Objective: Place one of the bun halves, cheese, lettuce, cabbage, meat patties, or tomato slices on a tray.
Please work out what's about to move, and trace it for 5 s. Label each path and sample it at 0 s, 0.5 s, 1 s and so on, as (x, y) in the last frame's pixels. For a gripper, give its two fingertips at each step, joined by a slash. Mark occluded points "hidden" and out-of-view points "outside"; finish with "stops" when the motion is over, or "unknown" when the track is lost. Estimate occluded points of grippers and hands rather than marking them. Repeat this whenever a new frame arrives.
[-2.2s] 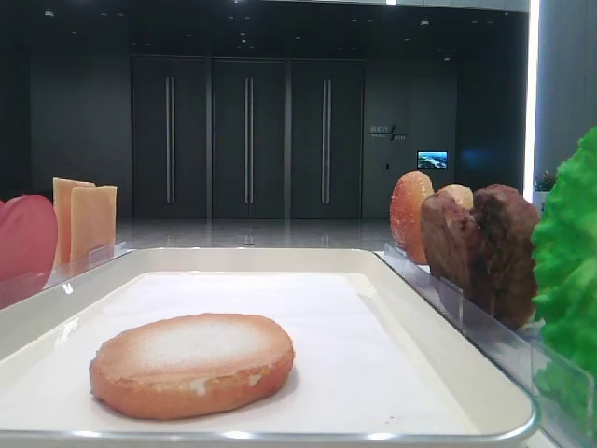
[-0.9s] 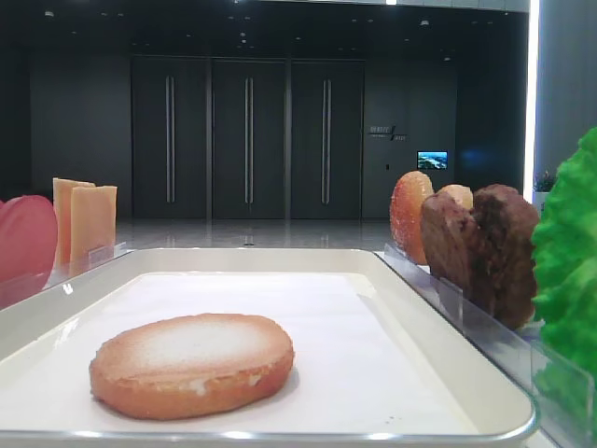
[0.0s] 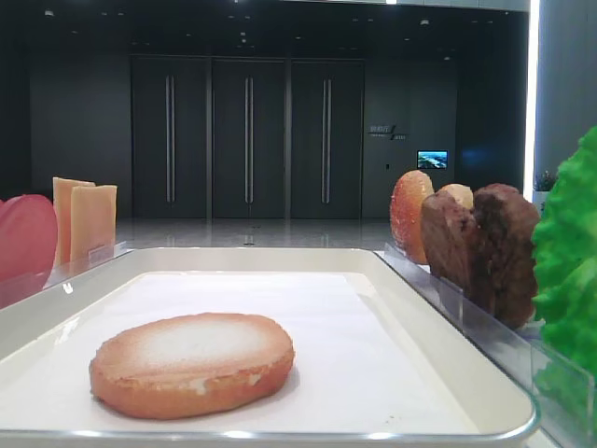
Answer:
green lettuce leaf: (590, 254) (590, 254) (590, 254) (590, 254) (590, 254) (590, 254) (587, 248) (584, 241) (571, 193) (473, 66) (375, 30)

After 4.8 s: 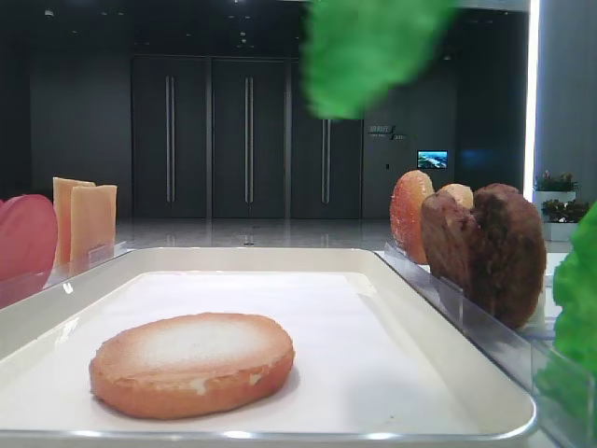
green lettuce leaf: (375, 30) hidden (160, 75) (157, 172) (152, 236) (147, 264) (147, 268) (131, 238) (110, 246) (108, 263) (128, 282)
toasted bun half: (192, 365) (192, 365) (192, 365) (192, 365) (185, 366) (169, 368) (163, 369) stops
black robot gripper: outside outside outside outside (196, 146)/(209, 168) (189, 170)/(205, 191) (189, 174)/(206, 195) (173, 147)/(187, 170) (155, 154)/(168, 178) (152, 170)/(167, 193) (160, 177)/(189, 212)

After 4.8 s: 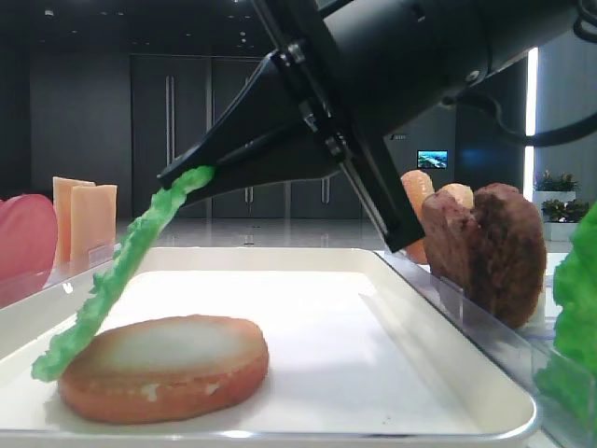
green lettuce leaf: (119, 273) (138, 290) (157, 311) (171, 329) (173, 335) stops
black robot gripper: (160, 179)/(177, 202) (159, 175)/(202, 224) (178, 199)/(240, 252) (209, 186)/(277, 230) (233, 72)/(294, 112) outside outside outside outside outside outside

